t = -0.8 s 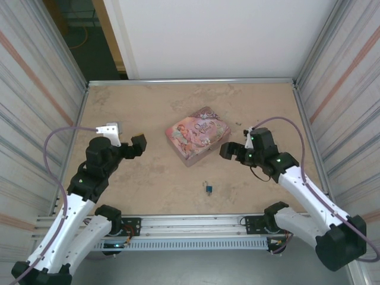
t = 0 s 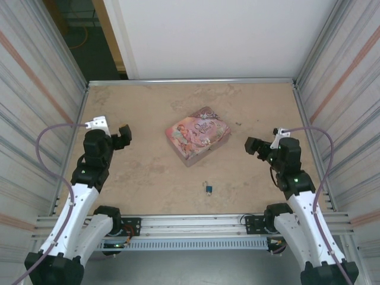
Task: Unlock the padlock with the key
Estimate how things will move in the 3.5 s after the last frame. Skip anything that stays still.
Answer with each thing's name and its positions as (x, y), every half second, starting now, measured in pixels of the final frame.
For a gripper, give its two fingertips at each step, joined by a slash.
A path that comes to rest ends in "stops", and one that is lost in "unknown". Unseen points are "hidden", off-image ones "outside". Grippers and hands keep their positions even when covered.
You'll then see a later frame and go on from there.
robot's left gripper: (101, 131)/(124, 126) (100, 131)/(124, 128) (103, 134)/(125, 132) (102, 136)/(124, 133) (105, 136)/(127, 134) (114, 136)/(135, 136) (114, 131)/(134, 132) (115, 132)/(135, 133)
robot's right gripper: (250, 138)/(270, 143) (258, 144)/(279, 148) (255, 143)/(275, 147) (249, 137)/(269, 136) (251, 133)/(270, 133) (253, 130)/(272, 131) stops

